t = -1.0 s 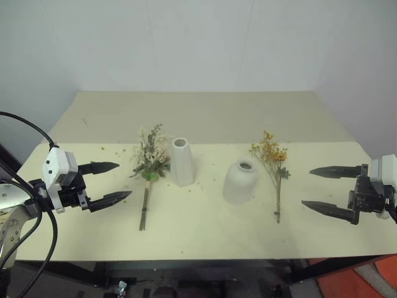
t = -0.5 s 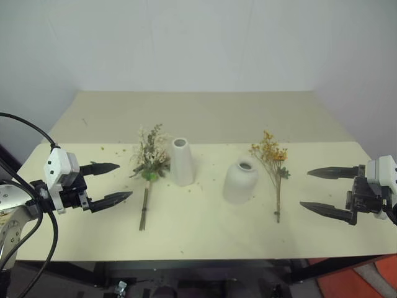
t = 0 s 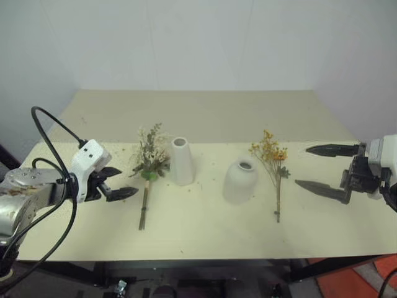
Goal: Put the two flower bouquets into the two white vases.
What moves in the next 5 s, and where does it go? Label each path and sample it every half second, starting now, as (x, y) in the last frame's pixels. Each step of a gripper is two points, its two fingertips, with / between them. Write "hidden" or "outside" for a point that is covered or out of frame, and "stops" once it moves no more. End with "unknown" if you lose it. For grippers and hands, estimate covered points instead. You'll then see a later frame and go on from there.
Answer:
pink and cream flower bouquet: (150, 168) (150, 168) (147, 165) (138, 140) (136, 52) (168, 29) (184, 41) (186, 48) (185, 63) (184, 73) (185, 86)
left gripper: (122, 172)/(139, 189) (138, 182)/(150, 191) (135, 185)/(144, 190) (129, 164)/(133, 166) (140, 94)/(144, 96) (176, 68)/(179, 70) (188, 84)/(192, 86) (189, 91)/(193, 93) (188, 107)/(191, 109) (187, 115)/(190, 116) (188, 125)/(195, 129)
right gripper: (305, 150)/(295, 181) (283, 136)/(277, 171) (281, 139)/(274, 174) (279, 140)/(273, 175) (278, 138)/(270, 167) (276, 134)/(266, 160) (274, 135)/(264, 161) (272, 137)/(263, 163) stops

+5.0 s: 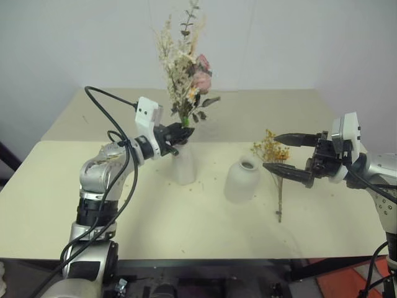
pink and cream flower bouquet: (185, 86) (182, 97) stops
yellow flower bouquet: (273, 168) (273, 168) (273, 168) (273, 168) (269, 163) (293, 107) (310, 45) (283, 65) (268, 81) (263, 105) (261, 125)
left gripper: (188, 125)/(195, 129) (155, 143)/(173, 159) (180, 144)/(189, 172) (194, 147)/(200, 175) (195, 148)/(202, 175) (191, 146)/(198, 172) (188, 144)/(194, 170) (187, 145)/(193, 171) (188, 145)/(194, 172) (188, 146)/(194, 173) (184, 149)/(190, 175)
right gripper: (273, 138)/(262, 165) (279, 143)/(267, 168) (272, 166)/(268, 173) (276, 178)/(270, 184) (279, 176)/(275, 180) (289, 131)/(286, 134) (286, 81)/(283, 83) (259, 108)/(256, 110) (247, 121)/(243, 124) (245, 134)/(238, 139) (255, 144)/(243, 156)

